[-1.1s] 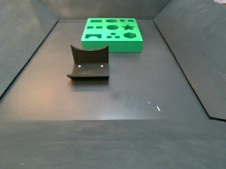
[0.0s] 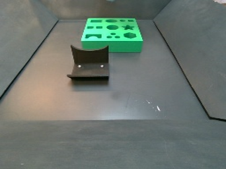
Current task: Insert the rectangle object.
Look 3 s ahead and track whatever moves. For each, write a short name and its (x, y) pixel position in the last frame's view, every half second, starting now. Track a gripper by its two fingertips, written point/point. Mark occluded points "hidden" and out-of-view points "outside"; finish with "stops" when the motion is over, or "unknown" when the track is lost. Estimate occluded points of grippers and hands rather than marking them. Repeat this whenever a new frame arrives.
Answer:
blue rectangular block: (111, 0) (105, 3) (100, 6) (96, 8) (98, 9) (96, 11) (96, 14)
robot gripper: outside outside outside (95, 3)/(96, 1) (95, 6)/(96, 3) (93, 8)/(94, 6) (93, 15)/(94, 12)

